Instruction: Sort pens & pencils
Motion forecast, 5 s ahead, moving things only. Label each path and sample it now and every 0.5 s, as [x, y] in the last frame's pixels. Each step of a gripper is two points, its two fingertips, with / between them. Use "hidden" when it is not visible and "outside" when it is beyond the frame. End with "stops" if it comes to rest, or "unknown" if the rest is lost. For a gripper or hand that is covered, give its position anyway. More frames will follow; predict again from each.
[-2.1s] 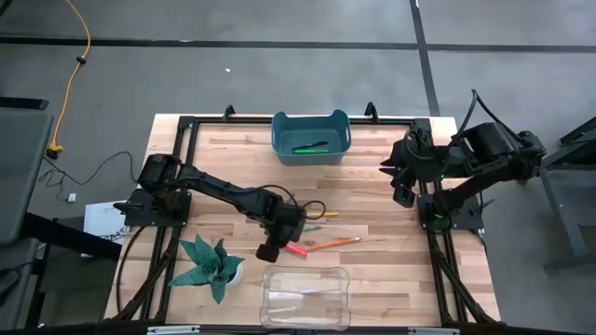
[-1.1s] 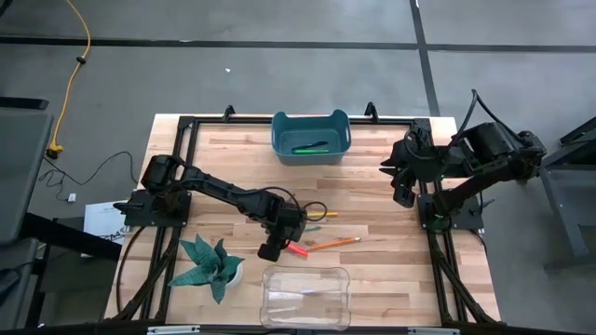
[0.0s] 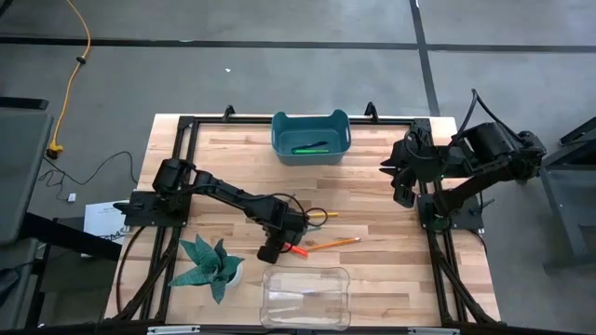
red marker pen: [292, 248] [292, 248] [292, 248] [293, 247] [293, 247] [297, 241] [319, 199] [312, 144] [307, 125] [309, 140] [309, 153]
robot's left gripper: [282, 243]/[280, 247] [282, 240]/[280, 244] [281, 241]/[279, 245] [281, 240]/[280, 243] [282, 241]/[282, 242] [287, 236]/[287, 237] [308, 196]/[307, 197] [299, 142]/[299, 143] [296, 125]/[296, 126] [298, 132]/[298, 135] [293, 138]/[292, 143]

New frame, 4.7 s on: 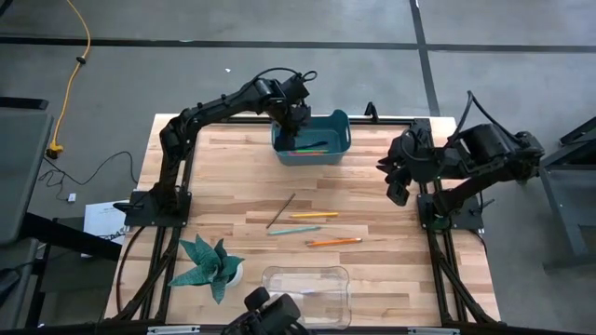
robot's left gripper: [298, 132]/[297, 137] [292, 140]/[291, 146] [278, 139]/[277, 147] [243, 132]/[243, 140] [241, 172]/[241, 179] [251, 198]/[250, 205] [253, 205]/[253, 211] [253, 206]/[252, 212] stops
robot's right gripper: [377, 166]/[378, 163] [362, 166]/[363, 163] [341, 178]/[341, 175] [326, 195]/[326, 192] [328, 208]/[328, 205] [347, 231]/[347, 229] [348, 240]/[348, 237] stops

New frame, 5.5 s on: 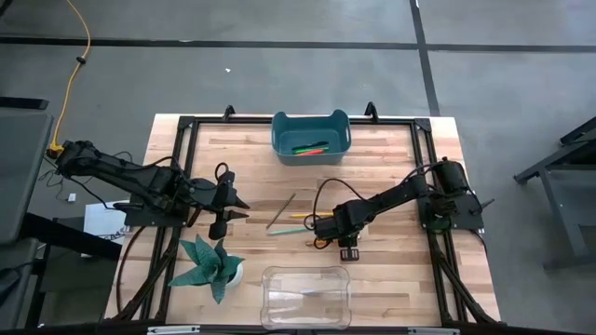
orange pencil: [333, 242] [333, 241] [333, 240] [316, 230] [312, 235] [311, 255] [308, 273] [307, 289] [305, 301] [304, 312] [303, 319]
robot's right gripper: [344, 241]/[344, 236] [344, 240]/[344, 237] [343, 239]/[343, 238] [328, 231]/[328, 231] [321, 237]/[321, 237] [320, 259]/[320, 258] [320, 273]/[320, 273] [318, 289]/[317, 288] [319, 297]/[318, 292] [307, 264]/[306, 259] [312, 224]/[311, 220]

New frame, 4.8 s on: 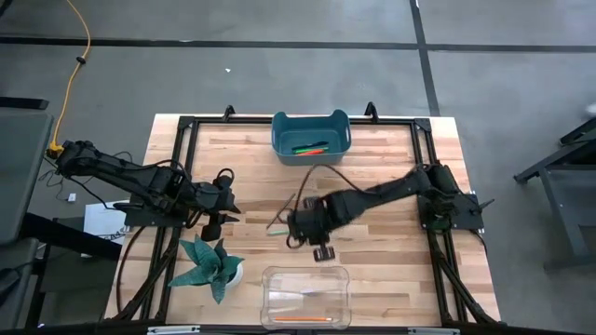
yellow pencil: [314, 215] [314, 215] [314, 215] [314, 215] [314, 215] [314, 212] [311, 208] [294, 206] [295, 233] [297, 269] [299, 287]
robot's right gripper: [310, 237]/[310, 233] [318, 215]/[318, 211] [328, 221]/[327, 217] [324, 217]/[324, 213] [325, 216]/[325, 213] [325, 212]/[325, 210] [325, 209]/[325, 207] [306, 209]/[307, 207] [309, 234]/[308, 232] [313, 271]/[313, 269] [315, 286]/[314, 282]

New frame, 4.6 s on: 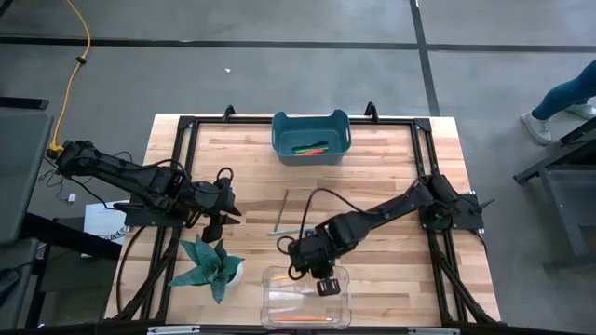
yellow pencil: [297, 276] [299, 289] [301, 302] [303, 315] stops
mint green pencil: [294, 231] [294, 231] [294, 231] [294, 231] [294, 231] [294, 231] [294, 231] [294, 229] [289, 226] [280, 220] [277, 223]
dark brown pencil: [280, 211] [280, 211] [280, 211] [280, 211] [280, 211] [280, 211] [280, 211] [281, 205] [281, 195] stops
robot's left gripper: [241, 216]/[240, 223] [241, 217]/[240, 223] [241, 217]/[240, 223] [243, 217]/[242, 223] [243, 217]/[242, 223] [243, 217]/[242, 223] [243, 217]/[241, 223] [243, 216]/[242, 223] [243, 217]/[242, 223] [239, 214]/[237, 221] [231, 210]/[229, 217]
robot's right gripper: [313, 274]/[313, 272] [315, 288]/[314, 283] [297, 256]/[297, 251] [300, 231]/[300, 226] [307, 228]/[307, 223] [310, 229]/[310, 225] [310, 230]/[310, 226] [309, 227]/[309, 225] [308, 226]/[308, 226] [292, 222]/[292, 222] [292, 221]/[292, 221]

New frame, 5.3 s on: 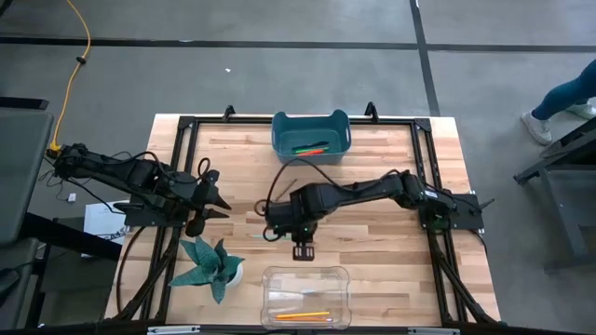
mint green pencil: [281, 236] [288, 260] [292, 282] [297, 299] [300, 311] stops
robot's left gripper: [231, 210]/[229, 216] [230, 210]/[229, 217] [230, 211]/[229, 217] [230, 211]/[229, 217] [231, 211]/[229, 217] [246, 216]/[244, 222] [262, 190]/[263, 195] [267, 173]/[267, 179] [276, 181]/[278, 186] [277, 188]/[280, 192] [278, 191]/[281, 195]
robot's right gripper: [299, 238]/[299, 238] [307, 260]/[307, 260] [314, 289]/[314, 289] [322, 302]/[322, 301] [316, 296]/[315, 289] [303, 242]/[303, 235] [308, 173]/[309, 167] [326, 141]/[328, 135] [348, 106]/[350, 101] [356, 94]/[358, 89] [354, 92]/[356, 87]

